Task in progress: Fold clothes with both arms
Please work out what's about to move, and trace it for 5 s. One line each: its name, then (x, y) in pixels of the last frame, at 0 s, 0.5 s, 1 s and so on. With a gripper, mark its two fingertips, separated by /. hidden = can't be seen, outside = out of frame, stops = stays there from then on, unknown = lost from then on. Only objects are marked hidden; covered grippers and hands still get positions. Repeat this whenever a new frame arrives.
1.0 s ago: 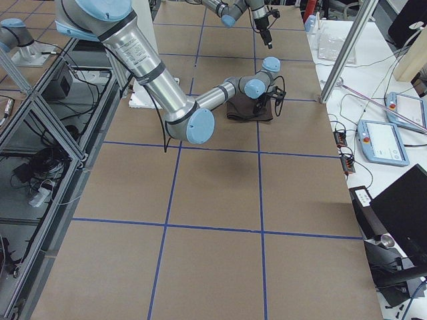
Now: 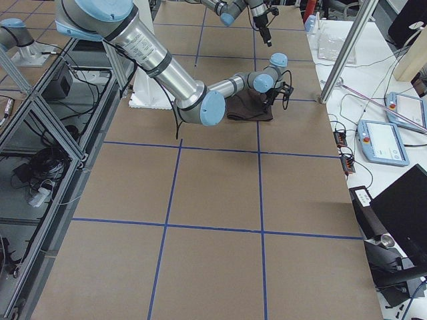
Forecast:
robot's left gripper: (266, 44)/(269, 47) (266, 43)/(269, 46) (265, 43)/(269, 46) (265, 43)/(269, 46) (265, 43)/(268, 46) (262, 42)/(265, 45) (258, 20)/(257, 26) outside/(252, 3) outside outside outside
robot's right gripper: (271, 104)/(265, 112) (270, 108)/(266, 113) (268, 110)/(268, 110) (272, 115)/(272, 115) (277, 116)/(276, 119) (294, 120)/(290, 130) (293, 144)/(294, 159) (272, 169)/(277, 188) (251, 182)/(254, 204) (238, 198)/(240, 221) (236, 202)/(237, 226)

